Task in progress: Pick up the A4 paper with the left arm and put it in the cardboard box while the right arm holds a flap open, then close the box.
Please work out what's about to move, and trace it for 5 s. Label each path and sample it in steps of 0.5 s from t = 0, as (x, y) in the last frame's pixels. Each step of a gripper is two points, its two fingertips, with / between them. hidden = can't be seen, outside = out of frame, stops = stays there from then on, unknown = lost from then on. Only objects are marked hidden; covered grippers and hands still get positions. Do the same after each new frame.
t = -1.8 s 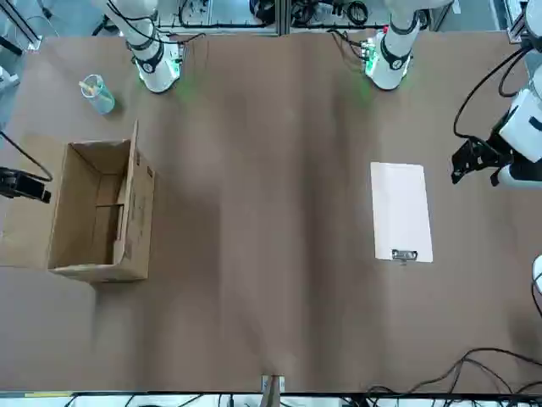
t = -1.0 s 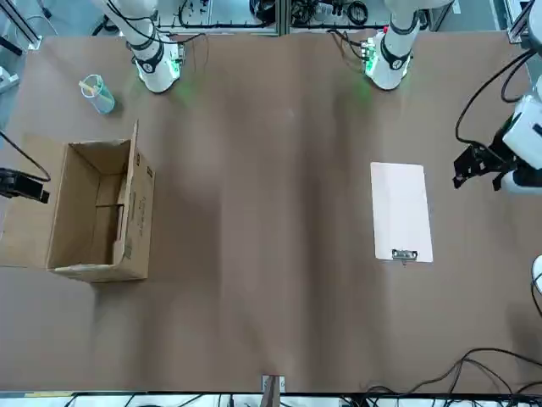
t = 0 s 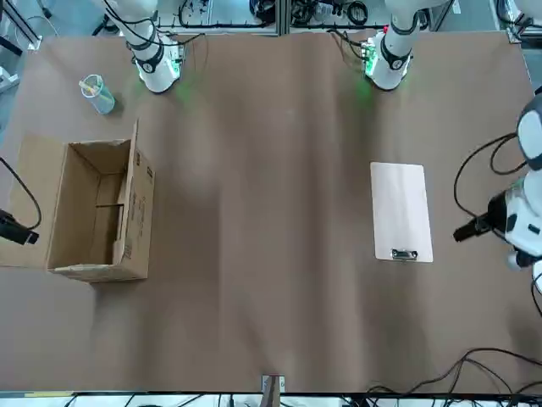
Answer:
left gripper: (37, 236)/(34, 242) (43, 239)/(40, 246) (49, 243)/(46, 249) (53, 241)/(35, 264) (57, 239)/(39, 278) (53, 245)/(46, 286) (55, 252)/(50, 292) (60, 259)/(56, 294) (62, 265)/(58, 291) (60, 272)/(60, 284) (59, 277)/(59, 282)
right gripper: (455, 234)/(457, 240) (444, 240)/(445, 259) (432, 246)/(433, 279) (410, 247)/(410, 283) (395, 250)/(398, 279) (393, 253)/(398, 273) (394, 254)/(400, 268) (397, 254)/(402, 265) (399, 254)/(402, 260) stops

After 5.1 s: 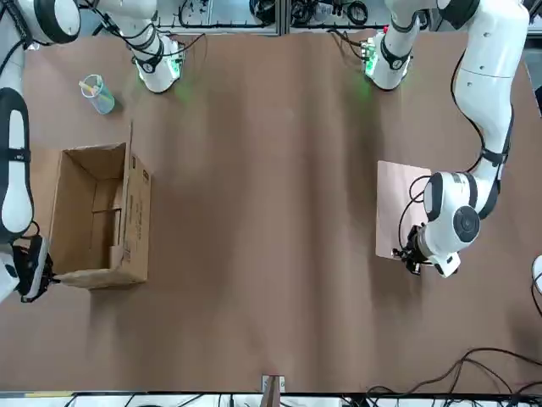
white paper on clipboard: (404, 212) (405, 212) (409, 215) (417, 217) (424, 214) (434, 216) (448, 222) (461, 213) (468, 201) (464, 188) (447, 175)
cardboard box: (93, 213) (101, 210) (112, 206) (131, 199) (162, 192) (204, 184) (235, 181) (244, 185) (250, 188) stops
left gripper: (58, 277)/(59, 282) (65, 273)/(66, 277) (74, 268)/(75, 272) (95, 262)/(95, 266) (130, 255)/(130, 259) (174, 247)/(173, 250) (210, 239)/(209, 242) (218, 241)/(218, 244) (224, 242)/(223, 246) stops
right gripper: (401, 253)/(402, 257) (401, 253)/(403, 257) (404, 255)/(406, 259) (411, 255)/(413, 259) (417, 253)/(418, 257) (426, 256)/(428, 260) (440, 261)/(442, 266) (451, 253)/(453, 258) (457, 242)/(458, 248) (452, 229)/(454, 235) (434, 218)/(435, 223)

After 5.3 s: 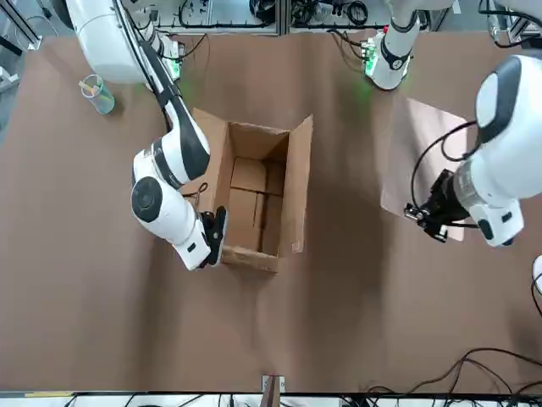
white paper on clipboard: (429, 168) (399, 158) (376, 149) (351, 144) (330, 144) (316, 141) (303, 137) (290, 132) (284, 139) (277, 148) (273, 156)
left gripper: (225, 242)/(223, 251) (223, 235)/(214, 261) (213, 222)/(195, 271) (180, 213)/(162, 257) (119, 209)/(89, 244) (92, 213)/(59, 236) (85, 216)/(52, 232) (80, 219)/(48, 229) (80, 224)/(73, 228) (83, 228)/(80, 234) (75, 215)/(71, 221)
right gripper: (415, 212)/(417, 217) (388, 203)/(389, 208) (365, 194)/(366, 199) (341, 187)/(343, 192) (320, 188)/(322, 193) (305, 185)/(307, 190) (292, 180)/(293, 185) (279, 176)/(280, 181) (273, 182)/(275, 187) (267, 190)/(268, 195) (263, 198)/(265, 203)

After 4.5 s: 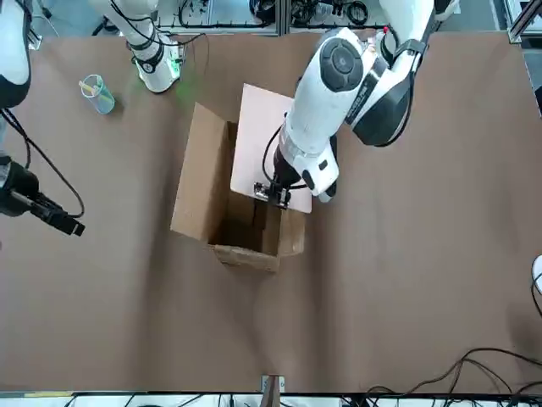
white paper on clipboard: (277, 148) (273, 156) (268, 165) (266, 170) (263, 175) (261, 177) (260, 177) stops
left gripper: (83, 228)/(80, 234) (75, 215)/(71, 221) (66, 202)/(62, 209) (58, 208)/(54, 214) (51, 213)/(46, 220) (50, 212)/(45, 219) (51, 208)/(47, 215) (52, 204)/(49, 212) (44, 204)/(40, 212) (45, 206)/(42, 214) (60, 208)/(57, 216)
right gripper: (267, 190)/(268, 195) (263, 198)/(265, 203) (259, 205)/(261, 210) (256, 210)/(259, 215) (254, 214)/(256, 219) (253, 216)/(255, 220) stops

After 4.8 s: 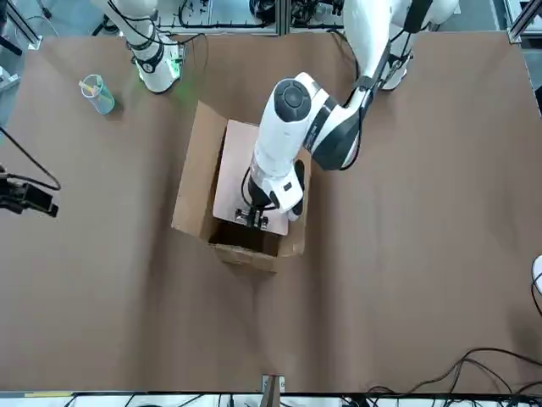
white paper on clipboard: (256, 177) (256, 178) (257, 179) (258, 181) (258, 184) (258, 183) (258, 185) (259, 186) (260, 193) (262, 197) (263, 200)
left gripper: (58, 208)/(55, 215) (63, 208)/(60, 216) (67, 208)/(66, 216) (71, 209)/(69, 216) stops
right gripper: (249, 216)/(252, 220) (249, 218)/(253, 221) (250, 219)/(254, 222) (251, 221)/(255, 224) (252, 222)/(256, 225) (252, 223)/(256, 226) (252, 223)/(256, 226) (252, 225)/(256, 228) (252, 227)/(257, 234) (254, 220)/(259, 227) (257, 213)/(261, 221)

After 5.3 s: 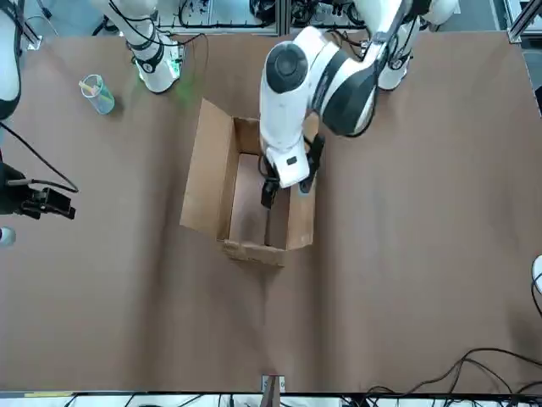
left gripper: (75, 210)/(74, 218) (86, 208)/(84, 215) (114, 206)/(113, 214) (138, 203)/(137, 210) (160, 199)/(159, 206) (176, 193)/(176, 200) (189, 180)/(189, 186) (191, 173)/(191, 179) (201, 174)/(201, 180) (214, 175)/(214, 181) (229, 177)/(229, 183)
right gripper: (264, 201)/(268, 208) (311, 209)/(313, 216) (391, 227)/(396, 235) (387, 214)/(392, 220) (377, 202)/(382, 208) (348, 198)/(351, 204) (321, 196)/(325, 202) (297, 197)/(301, 202) (285, 197)/(288, 202) (275, 197)/(278, 203) (269, 198)/(273, 204)

